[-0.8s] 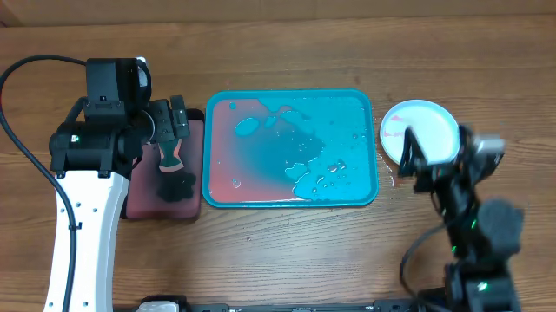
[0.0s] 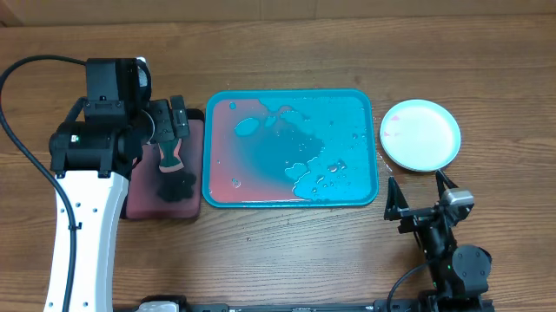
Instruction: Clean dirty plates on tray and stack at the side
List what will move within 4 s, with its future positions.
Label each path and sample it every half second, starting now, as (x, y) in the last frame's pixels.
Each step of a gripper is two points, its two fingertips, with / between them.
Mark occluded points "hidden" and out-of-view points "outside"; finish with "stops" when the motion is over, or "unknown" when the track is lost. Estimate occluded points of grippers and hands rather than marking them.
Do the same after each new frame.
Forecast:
robot's left gripper: (126, 122)/(177, 113) (126, 122)/(177, 113) (125, 122)/(176, 114) (127, 140)/(184, 144) (148, 181)/(196, 183) stops

